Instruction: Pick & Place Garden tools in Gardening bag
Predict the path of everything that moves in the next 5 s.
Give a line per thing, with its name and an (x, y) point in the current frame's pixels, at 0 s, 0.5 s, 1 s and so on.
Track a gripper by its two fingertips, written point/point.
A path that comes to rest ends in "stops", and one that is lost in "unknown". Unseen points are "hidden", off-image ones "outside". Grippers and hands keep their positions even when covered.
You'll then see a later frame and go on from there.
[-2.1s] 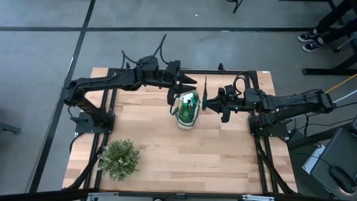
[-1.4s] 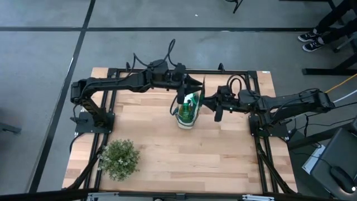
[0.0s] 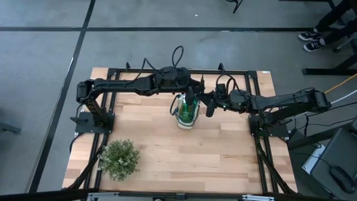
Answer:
green-handled garden trowel: (200, 90) (198, 91) (193, 90) (188, 93) (186, 100) (188, 105) stops
green and beige gardening bag: (187, 109) (187, 109) (187, 109) (187, 109) (187, 109) (188, 113) (188, 115) (188, 116) stops
robot's left gripper: (203, 85)/(204, 89) (203, 89)/(203, 90) (190, 82)/(191, 83) (189, 90)/(189, 91) (186, 98)/(186, 99) (188, 102)/(188, 103) (188, 106)/(188, 107) (187, 100)/(188, 100) (187, 100)/(188, 101) (188, 104)/(189, 106) (188, 106)/(188, 106)
robot's right gripper: (196, 96)/(197, 96) (196, 99)/(196, 98) (197, 109)/(197, 107) (197, 110)/(197, 108) (197, 109)/(198, 107) (197, 109)/(198, 107) (197, 109)/(198, 107) (197, 109)/(198, 107) (197, 109)/(198, 107) (197, 110)/(198, 107) (196, 107)/(197, 104)

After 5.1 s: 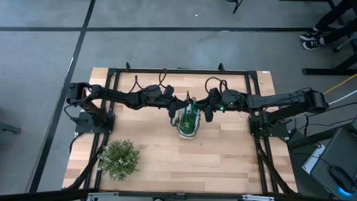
green-handled garden trowel: (189, 106) (190, 106) (190, 106) (195, 104) (192, 105) (190, 106) (192, 107) (191, 107) (187, 112) (185, 117) (184, 119)
robot's left gripper: (188, 105)/(189, 105) (190, 105)/(190, 106) (189, 107)/(189, 108) (184, 101)/(184, 104) (185, 108)/(184, 112) (187, 111)/(187, 114) (189, 114)/(189, 116) (190, 112)/(190, 114) (186, 117)/(186, 119) (181, 113)/(181, 115) (173, 102)/(173, 105)
robot's right gripper: (194, 106)/(196, 103) (192, 105)/(193, 100) (192, 106)/(192, 106) (198, 102)/(198, 102) (194, 104)/(195, 103) (193, 104)/(194, 104) (195, 105)/(195, 105) (191, 104)/(192, 104) (187, 110)/(188, 110) (187, 116)/(188, 115) (194, 116)/(194, 115)

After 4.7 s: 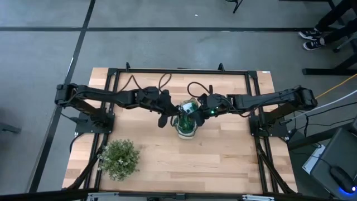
robot's left gripper: (180, 112)/(180, 115) (167, 93)/(167, 96) (148, 69)/(149, 71) (140, 74)/(141, 76) (137, 89)/(137, 91) (141, 101)/(142, 103) (144, 111)/(144, 113) stops
robot's right gripper: (188, 116)/(189, 115) (199, 116)/(199, 114) (209, 110)/(209, 108) (217, 116)/(216, 114) (218, 122)/(217, 120) (218, 128)/(217, 125) (218, 129)/(217, 126) (217, 129)/(216, 127) (218, 130)/(217, 127) (221, 130)/(220, 127) (226, 134)/(225, 132)

